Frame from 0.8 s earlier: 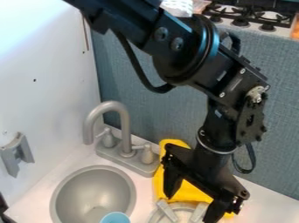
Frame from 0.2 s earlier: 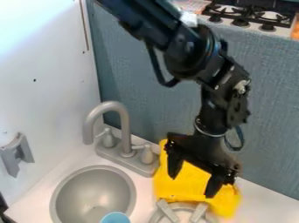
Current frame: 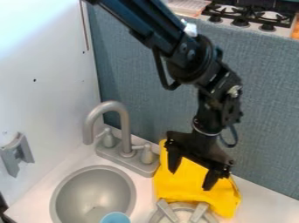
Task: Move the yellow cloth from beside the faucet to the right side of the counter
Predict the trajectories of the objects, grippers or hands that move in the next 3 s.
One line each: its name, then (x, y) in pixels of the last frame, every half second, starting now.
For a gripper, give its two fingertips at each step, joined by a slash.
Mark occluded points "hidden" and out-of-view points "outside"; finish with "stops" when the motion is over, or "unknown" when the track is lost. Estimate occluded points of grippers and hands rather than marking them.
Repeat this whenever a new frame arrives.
yellow cloth: (194, 182) (194, 182) (194, 182) (206, 188) (226, 199) (243, 204) (257, 204)
black robot gripper: (172, 173)/(206, 190) (170, 170)/(199, 182) (161, 173)/(187, 182) (176, 181)/(200, 192) (207, 194)/(231, 210) (232, 193)/(259, 212) (254, 184)/(285, 204)

